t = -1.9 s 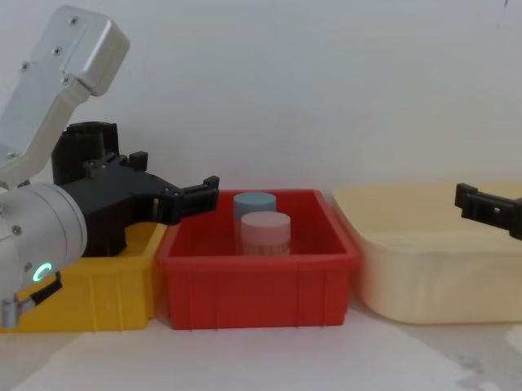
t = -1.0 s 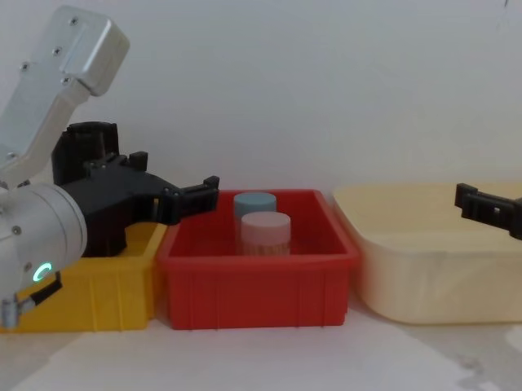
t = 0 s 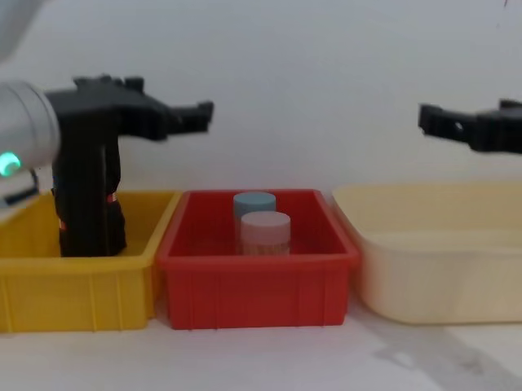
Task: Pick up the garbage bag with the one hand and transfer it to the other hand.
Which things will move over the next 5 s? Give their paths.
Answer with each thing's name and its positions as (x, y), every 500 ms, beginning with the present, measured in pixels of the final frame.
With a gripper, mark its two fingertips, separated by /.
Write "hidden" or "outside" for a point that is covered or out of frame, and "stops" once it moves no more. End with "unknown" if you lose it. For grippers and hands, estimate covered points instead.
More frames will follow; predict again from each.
left gripper: (136, 89)/(208, 115) (79, 84)/(132, 101) (23, 80)/(55, 88) (9, 103)/(44, 110) (26, 136)/(71, 145) (49, 146)/(89, 153) (76, 144)/(111, 151) (92, 143)/(126, 149) (94, 143)/(128, 149) (97, 143)/(125, 149) (103, 144)/(120, 148)
right gripper: (424, 117)/(504, 111) (345, 106)/(410, 100) (266, 95)/(315, 89) (223, 107)/(265, 100) (215, 132)/(257, 124) (223, 157)/(263, 149) (226, 185)/(264, 176) (231, 206)/(267, 197) (230, 219)/(266, 209) (233, 228)/(263, 216) (238, 229)/(257, 220)

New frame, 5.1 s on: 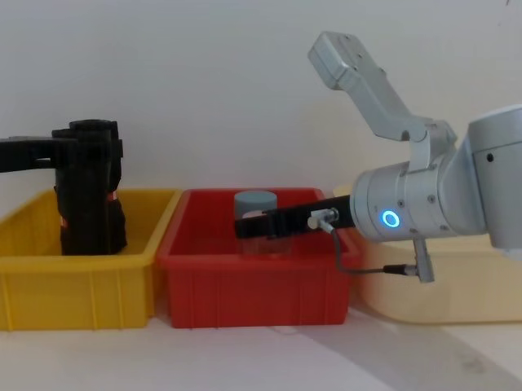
black garbage bag roll: (84, 213) (86, 201) (119, 110) (180, 32) (281, 9) (348, 4) (371, 3) (377, 2) (379, 2) (377, 2) (368, 2)
pink-lidded toothpick jar: (266, 255) (265, 245) (294, 168) (359, 95) (468, 80) (512, 208) hidden hidden hidden hidden hidden
left gripper: (104, 144)/(119, 148) (106, 135)/(121, 139) (137, 51)/(152, 51) outside outside outside outside outside outside outside outside
right gripper: (239, 229)/(255, 221) (237, 220)/(254, 213) (266, 143)/(282, 138) (330, 70)/(344, 68) (437, 57)/(449, 55) (498, 91)/(512, 87) (504, 101)/(520, 95) (445, 62)/(470, 57) (371, 12)/(405, 10) (336, 1)/(371, 0) (321, 0)/(352, 0)

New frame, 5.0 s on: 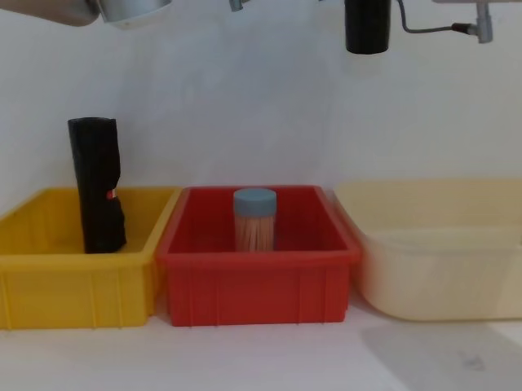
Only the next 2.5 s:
black garbage bag roll: (368, 2) (353, 2) (356, 2) (428, 19) (511, 95) (493, 209)
right gripper: (321, 0)/(352, 0) outside outside (395, 6)/(413, 5) (482, 34)/(508, 31) (520, 54)/(520, 49)

